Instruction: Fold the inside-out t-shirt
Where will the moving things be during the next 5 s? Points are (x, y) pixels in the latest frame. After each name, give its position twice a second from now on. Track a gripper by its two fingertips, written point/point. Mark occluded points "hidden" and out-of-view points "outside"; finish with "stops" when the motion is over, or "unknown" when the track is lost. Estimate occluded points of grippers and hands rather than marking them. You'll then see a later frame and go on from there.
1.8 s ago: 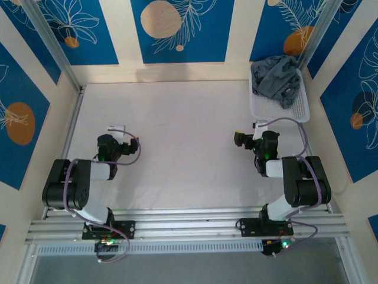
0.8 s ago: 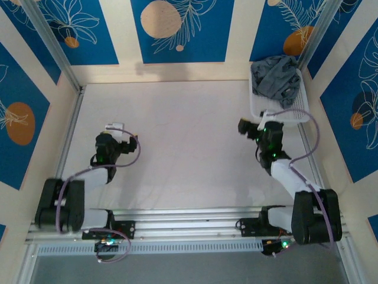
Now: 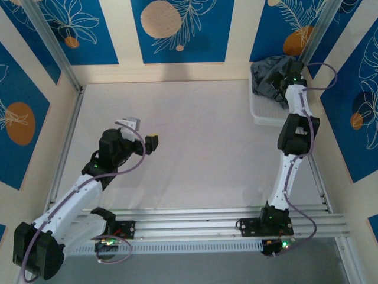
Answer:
gray t-shirt: (275, 79) (275, 79) (275, 79) (251, 69) (217, 107) (189, 137) (188, 138) (181, 139) (174, 141) (195, 139) (199, 149)
robot's left gripper: (136, 129)/(156, 135) (140, 134)/(159, 140) (138, 133)/(157, 138) (135, 138)/(153, 143) (134, 133)/(151, 135) (141, 150)/(158, 147) (166, 148)/(174, 145) (132, 118)/(132, 118) (111, 118)/(112, 118) (104, 90)/(104, 90) (117, 134)/(129, 130)
robot's right gripper: (272, 81)/(284, 95) (277, 86)/(277, 87) (280, 58)/(280, 58) (262, 36)/(262, 36) (224, 65)/(239, 67) (217, 142)/(230, 145) (188, 135)/(193, 136) (237, 117)/(238, 117) (254, 110)/(254, 111) (290, 57)/(290, 57) (168, 117)/(176, 114)

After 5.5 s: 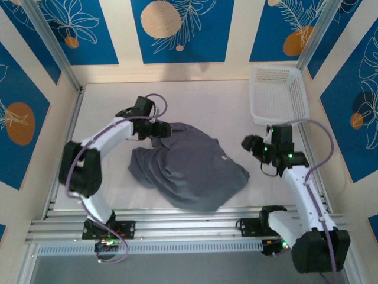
gray t-shirt: (188, 169) (188, 169) (181, 165) (169, 168) (158, 170) (161, 169) (162, 151) (165, 141) (177, 134) (190, 131) (191, 135)
robot's left gripper: (151, 135)/(168, 134) (157, 124)/(166, 124) (151, 105)/(151, 105) (134, 140)/(134, 140) (128, 151)/(128, 151) (118, 140)/(119, 140) (80, 109)/(80, 109) (75, 104)/(75, 104) (29, 77)/(30, 77) (94, 69)/(94, 69) (97, 67)/(112, 62)
robot's right gripper: (244, 142)/(253, 149) (237, 164)/(246, 175) (215, 159)/(215, 159) (178, 157)/(186, 156) (181, 155)/(193, 156) (185, 142)/(185, 142) (236, 117)/(236, 117) (251, 108)/(251, 108) (296, 67)/(297, 67) (254, 44)/(255, 44) (245, 45)/(259, 47)

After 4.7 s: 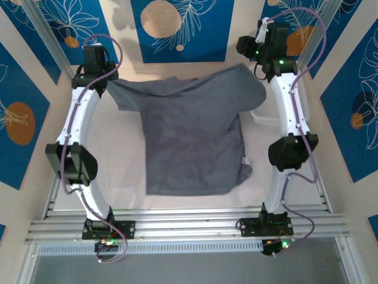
robot's left gripper: (99, 70)/(110, 68) (114, 77)/(129, 75) (181, 163)/(188, 183) (184, 172)/(190, 194) (193, 173)/(199, 193) (200, 162)/(208, 174) (179, 147)/(183, 150) (187, 139)/(188, 139) (192, 126)/(193, 126) (204, 107)/(204, 107) (221, 94)/(222, 94)
robot's right gripper: (241, 41)/(251, 44) (236, 60)/(249, 62) (232, 167)/(243, 174) (228, 180)/(228, 180) (219, 165)/(219, 165) (220, 161)/(220, 162) (225, 153)/(225, 153) (200, 159)/(203, 156) (190, 133)/(190, 133) (193, 119)/(193, 119) (181, 135)/(181, 135)

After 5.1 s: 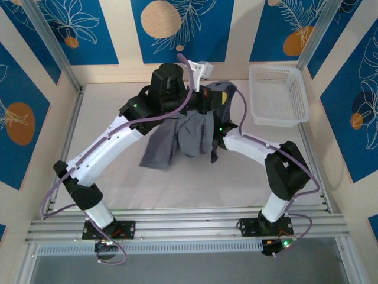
gray t-shirt: (188, 128) (193, 134) (192, 131) (191, 138) (193, 132) (195, 140) (197, 150) (207, 148) (230, 141) (227, 140) (223, 138)
robot's left gripper: (226, 97)/(226, 97) (239, 108)/(239, 108) (243, 120)/(244, 121) (239, 125)/(239, 126) (167, 87)/(167, 87) (152, 141)/(153, 141) (162, 127)/(175, 125) (157, 153)/(164, 152) (160, 138)/(172, 138) (200, 150)/(200, 150) (158, 163)/(165, 163)
robot's right gripper: (182, 127)/(182, 127) (174, 130)/(174, 130) (173, 142)/(183, 139) (175, 156)/(185, 151) (183, 161)/(183, 161) (193, 135)/(193, 135) (197, 128)/(197, 128) (208, 114)/(209, 114) (220, 106)/(220, 107) (217, 109)/(218, 109) (233, 86)/(233, 87)

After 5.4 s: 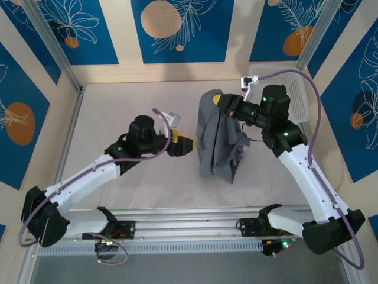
gray t-shirt: (220, 136) (204, 160) (205, 166) stops
robot's left gripper: (185, 136)/(195, 142) (174, 140)/(185, 145) (178, 145)/(189, 146) (182, 153)/(182, 153) (167, 142)/(167, 142) (184, 151)/(194, 158) (194, 146)/(194, 146) (196, 140)/(196, 140) (196, 141)/(196, 141) (181, 136)/(181, 136) (171, 139)/(177, 141)
robot's right gripper: (215, 98)/(215, 98) (216, 153)/(217, 153) (208, 149)/(219, 152) (202, 167)/(204, 166) (226, 129)/(227, 129) (215, 133)/(215, 133) (219, 130)/(219, 130) (226, 133)/(229, 134) (201, 150)/(211, 149) (202, 149)/(202, 149) (207, 140)/(207, 140)

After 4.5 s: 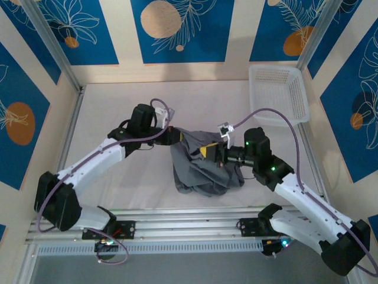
robot's left gripper: (181, 136)/(182, 136) (171, 139)/(177, 141) (184, 148)/(192, 153) (196, 146)/(196, 146) (194, 143)/(194, 143) (194, 144)/(194, 144) (194, 145)/(194, 145) (178, 145)/(178, 145) (172, 146)/(178, 147) (153, 153)/(163, 153) (138, 154)/(150, 152)
robot's right gripper: (202, 148)/(202, 148) (207, 140)/(207, 140) (200, 146)/(200, 146) (212, 137)/(212, 137) (223, 142)/(226, 144) (199, 152)/(205, 157) (200, 150)/(203, 154) (217, 135)/(217, 136) (215, 133)/(215, 133) (177, 175)/(185, 171) (178, 173)/(183, 172)

